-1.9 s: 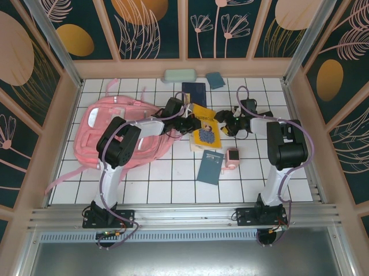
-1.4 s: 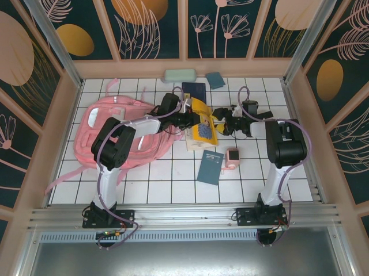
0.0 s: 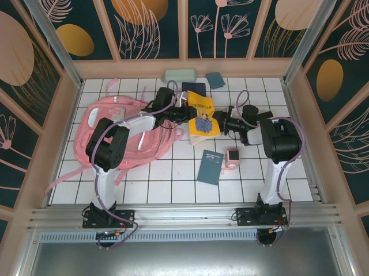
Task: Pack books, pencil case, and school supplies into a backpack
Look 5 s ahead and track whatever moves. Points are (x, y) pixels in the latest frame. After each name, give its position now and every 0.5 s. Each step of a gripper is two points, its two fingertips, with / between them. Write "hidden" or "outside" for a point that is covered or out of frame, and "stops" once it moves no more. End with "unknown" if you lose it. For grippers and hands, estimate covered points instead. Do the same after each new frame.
pink backpack: (125, 132) (125, 133) (125, 133) (125, 133) (125, 133) (125, 133) (125, 133) (125, 133) (125, 133) (129, 133) (138, 131)
yellow book: (203, 117) (204, 120) (203, 120) (201, 114) (199, 109) (198, 110) (206, 116) (211, 121) (210, 123) (209, 123) (207, 122)
robot's left gripper: (200, 115)/(201, 114) (184, 119)/(192, 114) (184, 121)/(191, 113) (194, 110)/(196, 102) (192, 102)/(192, 101) (192, 110)/(193, 109) (184, 112)/(191, 108) (142, 114)/(160, 110) (139, 127)/(157, 126) (147, 132)/(152, 132) (151, 125)/(152, 125)
robot's right gripper: (213, 112)/(213, 116) (217, 118)/(217, 120) (216, 109)/(217, 111) (216, 97)/(216, 99) (210, 98)/(211, 101) (205, 106)/(207, 110) (212, 108)/(213, 110) (220, 119)/(222, 120) (219, 121)/(221, 122) (219, 121)/(221, 122) (215, 119)/(217, 120)

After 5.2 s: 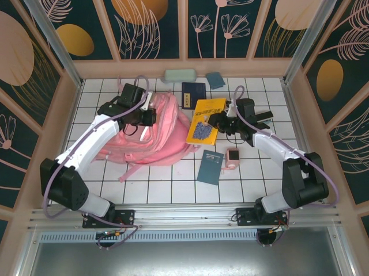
pink backpack: (142, 130) (148, 129) (153, 126) (152, 124) (151, 122) (149, 121) (139, 123) (123, 129) (116, 131) stops
yellow book: (206, 121) (189, 122) (167, 123) hidden hidden hidden hidden hidden hidden hidden hidden
robot's left gripper: (152, 117)/(153, 117) (147, 111)/(147, 111) (150, 109)/(150, 108) (150, 108)/(150, 108) (148, 104)/(148, 104) (143, 102)/(143, 102) (131, 104)/(132, 104) (120, 116)/(129, 112) (153, 85)/(165, 82) (174, 93)/(184, 88) (180, 94)/(188, 87)
robot's right gripper: (214, 117)/(216, 119) (196, 115)/(197, 117) (172, 116)/(173, 118) (153, 118)/(155, 119) (142, 112)/(147, 116) (150, 111)/(158, 117) (181, 101)/(189, 106) (210, 90)/(218, 97) (214, 88)/(221, 94) (210, 90)/(217, 96) (207, 92)/(214, 98)

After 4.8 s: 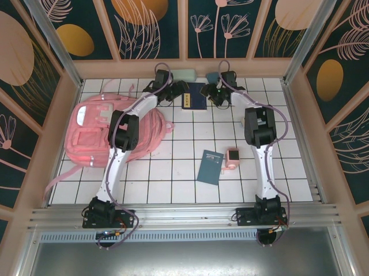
navy book with yellow label: (194, 96) (194, 97) (192, 102) (190, 105) stops
robot's left gripper: (177, 92)/(186, 86) (183, 93)/(191, 87) (184, 102)/(188, 96) (189, 102)/(194, 95) (189, 101)/(194, 96) (185, 107)/(192, 102) (189, 102)/(195, 95) (187, 104)/(193, 98) (180, 108)/(187, 103) (181, 105)/(186, 102) (184, 102)/(185, 102)
robot's right gripper: (209, 91)/(216, 97) (206, 92)/(213, 98) (206, 95)/(211, 102) (202, 99)/(206, 106) (202, 100)/(206, 106) (202, 101)/(206, 106) (201, 101)/(205, 107) (200, 101)/(205, 107) (200, 102)/(204, 108) (199, 102)/(203, 108) (201, 103)/(207, 110)

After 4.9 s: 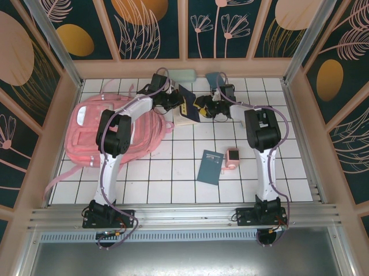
pink backpack: (115, 131) (115, 131) (115, 131) (115, 131) (115, 131) (115, 131) (115, 131) (119, 130) (129, 128) (142, 125) (152, 123)
navy book with yellow label: (186, 106) (190, 104) (191, 105) (194, 108) (198, 115) (199, 121) (198, 122) (202, 117) (195, 115) (179, 117) (166, 119)
robot's left gripper: (184, 101)/(184, 101) (187, 98)/(187, 98) (188, 100)/(188, 100) (184, 105)/(187, 103) (132, 98)/(149, 92) (125, 123)/(144, 118) (132, 127)/(144, 126) (138, 125)/(139, 125) (146, 111)/(147, 111) (146, 107)/(147, 106) (147, 105)/(148, 105)
robot's right gripper: (200, 102)/(205, 109) (204, 101)/(209, 112) (202, 94)/(200, 105) (201, 103)/(201, 104) (209, 109)/(210, 110) (208, 119)/(209, 120) (208, 119)/(209, 120) (210, 118)/(212, 119) (214, 106)/(215, 107) (188, 113)/(189, 114) (167, 112)/(168, 113)

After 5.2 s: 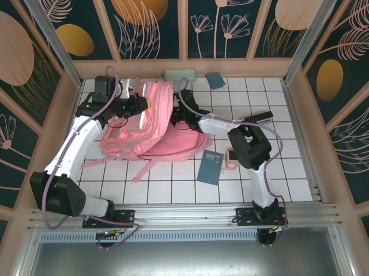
pink backpack: (152, 123) (152, 121) (147, 121) (140, 122) (134, 125) (130, 127) stops
robot's left gripper: (148, 104)/(148, 104) (146, 102)/(147, 102) (144, 101)/(145, 101) (132, 102)/(133, 102) (138, 114)/(141, 113) (149, 119)/(161, 119) (171, 142)/(181, 142) (189, 162)/(199, 161) (195, 162)/(204, 158) (201, 161)/(207, 157) (199, 163)/(207, 159)
robot's right gripper: (159, 106)/(160, 107) (143, 109)/(149, 114) (156, 111)/(165, 118) (180, 100)/(187, 106) (216, 100)/(225, 107) (212, 114)/(223, 119) (211, 153)/(224, 157) (216, 165)/(228, 170) (212, 158)/(223, 163) (214, 153)/(223, 160) (218, 155)/(220, 158)

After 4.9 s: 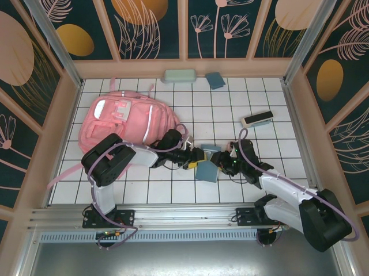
teal notebook: (208, 163) (206, 162) (201, 152) (198, 152) (196, 151) (194, 148) (194, 140) (193, 133) (193, 135) (199, 133) (210, 137)
robot's left gripper: (200, 164)/(207, 159) (188, 155)/(198, 151) (179, 165)/(186, 155) (187, 158)/(190, 150) (185, 152)/(186, 149) (183, 140)/(184, 138) (175, 123)/(176, 122) (181, 123)/(183, 122) (180, 124)/(181, 123) (169, 122)/(179, 121) (148, 120)/(163, 118)
robot's right gripper: (217, 154)/(221, 158) (218, 154)/(218, 154) (213, 144)/(213, 145) (210, 144)/(211, 144) (211, 146)/(212, 148) (212, 134)/(220, 143) (212, 123)/(226, 129) (203, 119)/(212, 125) (202, 120)/(204, 124) (211, 123)/(212, 124) (222, 130)/(224, 131)

